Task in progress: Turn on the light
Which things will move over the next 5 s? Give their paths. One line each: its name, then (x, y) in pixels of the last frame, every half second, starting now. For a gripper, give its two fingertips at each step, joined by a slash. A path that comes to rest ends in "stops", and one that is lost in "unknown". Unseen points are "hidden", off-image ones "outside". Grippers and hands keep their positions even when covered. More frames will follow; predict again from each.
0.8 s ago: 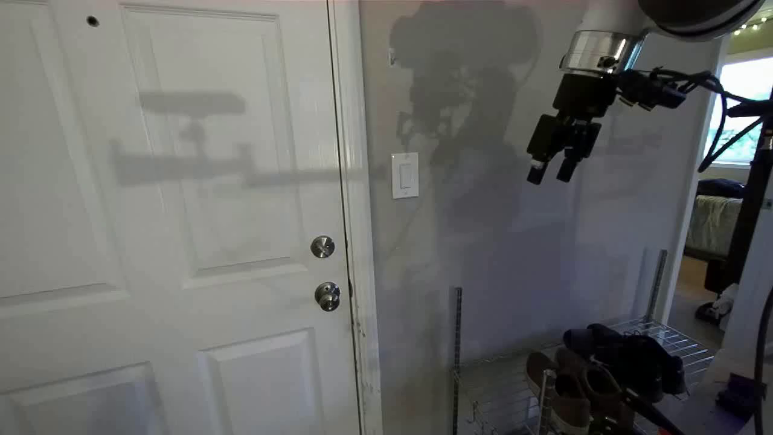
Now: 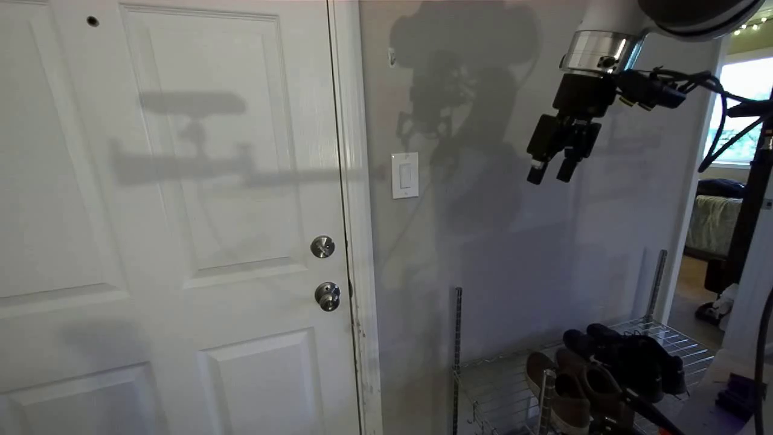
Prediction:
gripper: (562, 180)/(534, 183) (553, 195)/(530, 208) (504, 207)/(480, 226) (485, 185)/(458, 201) (467, 167)/(436, 181) (459, 166)/(428, 178) (449, 170)/(417, 180) (448, 162)/(416, 168) (446, 168)/(416, 175) (442, 161)/(411, 167) (442, 159)/(411, 165)

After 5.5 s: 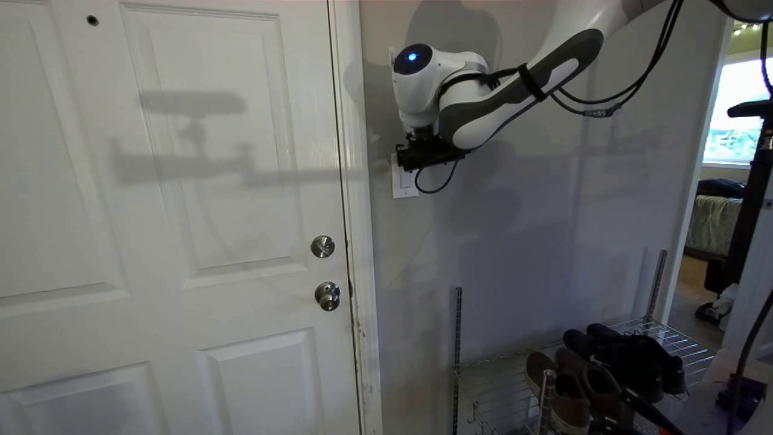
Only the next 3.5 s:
gripper: (444, 162)/(413, 168) (442, 165)/(411, 171) (441, 170)/(409, 177) (442, 165)/(410, 172) (442, 162)/(412, 168) (440, 164)/(409, 171) (449, 183)/(415, 191) (474, 203)/(435, 215)

